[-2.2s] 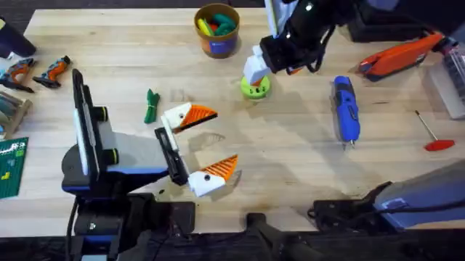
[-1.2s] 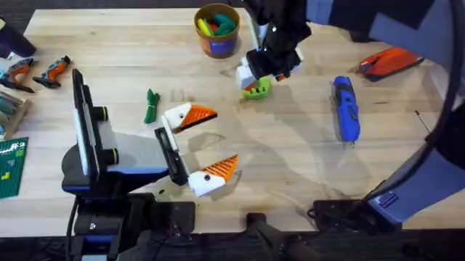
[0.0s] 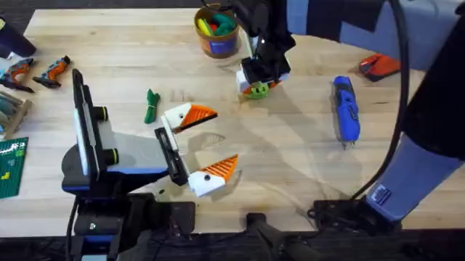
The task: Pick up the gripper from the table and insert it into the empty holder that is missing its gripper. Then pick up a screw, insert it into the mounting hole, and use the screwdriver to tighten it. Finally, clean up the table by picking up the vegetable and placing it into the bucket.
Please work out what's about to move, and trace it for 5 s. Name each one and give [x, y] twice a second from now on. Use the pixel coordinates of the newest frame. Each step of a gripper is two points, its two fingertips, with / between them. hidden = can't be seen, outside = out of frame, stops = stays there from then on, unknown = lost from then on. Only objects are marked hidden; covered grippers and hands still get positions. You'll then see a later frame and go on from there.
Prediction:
small black screw: [259, 90] [259, 90] [259, 90] [259, 90] [259, 90] [259, 90] [259, 90] [261, 76] [263, 58] [269, 50] hidden
right gripper: [246, 94]/[271, 87] [247, 93]/[269, 88] [249, 93]/[267, 89] [251, 93]/[265, 89] [254, 93]/[261, 91] [256, 94]/[260, 92] [256, 94]/[260, 92] [259, 78]/[263, 76] [262, 58]/[267, 57] [268, 50]/[273, 48] [240, 75]/[244, 76]

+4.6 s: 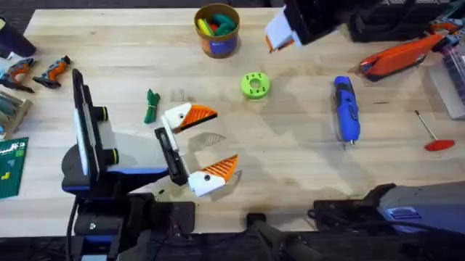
right gripper: [270, 51]/[275, 50] [232, 81]/[236, 82] [195, 117]/[199, 117] [175, 131]/[179, 131] [175, 131]/[180, 131] [177, 129]/[182, 128] [179, 126]/[183, 126] [180, 124]/[185, 124] stops

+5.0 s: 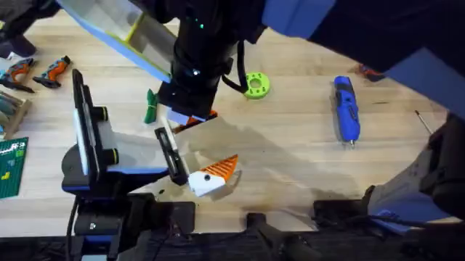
small black screw: hidden hidden hidden hidden [182, 115] [182, 115] [182, 115] [182, 115] [186, 127] [190, 136] [190, 136]
left gripper: [217, 115]/[238, 154] [217, 115]/[238, 154] [217, 115]/[238, 154] [217, 115]/[238, 154] [217, 115]/[238, 154] [217, 115]/[238, 154] [217, 115]/[238, 154] [217, 115]/[238, 154] [223, 125]/[231, 142] [227, 132]/[227, 134] [227, 132]/[227, 134]
right gripper: [181, 121]/[185, 122] [181, 121]/[185, 122] [181, 120]/[185, 121] [169, 127]/[200, 120] [207, 88]/[244, 90] [288, 76]/[331, 83] [327, 77]/[375, 81] [329, 75]/[377, 79] [332, 76]/[380, 79] [339, 79]/[387, 84] [337, 87]/[382, 91]

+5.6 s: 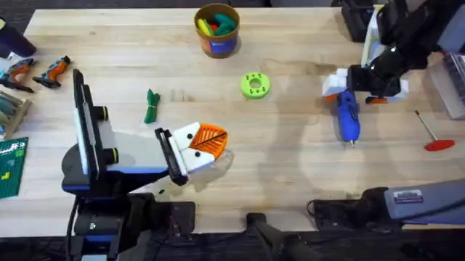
blue electric screwdriver: [347, 109] [347, 109] [346, 109] [344, 110] [345, 84] [331, 31] [289, 1] [254, 10] [227, 34] [207, 50] [200, 56]
right gripper: [327, 99]/[367, 102] [323, 101]/[360, 99] [328, 102]/[356, 100] [331, 101]/[354, 100] [333, 71]/[355, 71] [336, 28]/[360, 28] outside outside outside [197, 38]/[205, 16] [188, 57]/[196, 32]

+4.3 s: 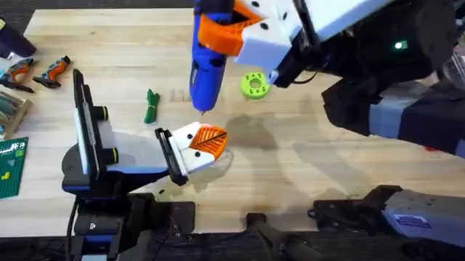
blue electric screwdriver: [210, 48] [203, 54] [195, 59] [188, 63] [181, 65] [178, 69] [177, 71] [177, 72] [176, 73] [178, 65] [187, 30]
right gripper: [200, 30]/[209, 10] [192, 49]/[199, 26] [183, 68]/[190, 41] [176, 79]/[182, 49] [168, 84]/[175, 53] [166, 87]/[173, 55] [165, 89]/[172, 56] [165, 89]/[172, 57] [165, 89]/[172, 57] [165, 75]/[173, 48] [166, 0]/[176, 0]

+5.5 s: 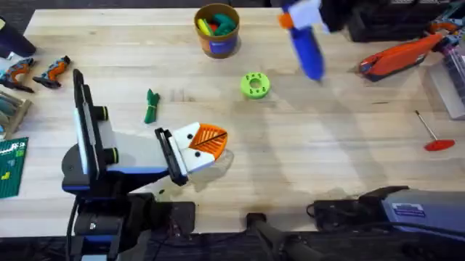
small black screw: [190, 136] [190, 136] [190, 136] [182, 118] [135, 103] [89, 89] hidden hidden hidden hidden hidden
blue electric screwdriver: [302, 39] [328, 64] [320, 80] stops
left gripper: [227, 132]/[227, 134] [227, 132]/[227, 134] [227, 132]/[227, 134] [219, 116]/[236, 152] [176, 97]/[208, 120] [133, 77]/[180, 87] [111, 82]/[166, 87] [110, 95]/[165, 98] [122, 114]/[164, 113] [134, 110]/[163, 111] [147, 108]/[156, 109]
right gripper: [282, 22]/[299, 11] [309, 70]/[320, 56] [300, 101]/[315, 67] [302, 55]/[323, 25] [315, 64]/[337, 39] [328, 72]/[350, 52] [333, 76]/[355, 60] [329, 81]/[354, 64] stops

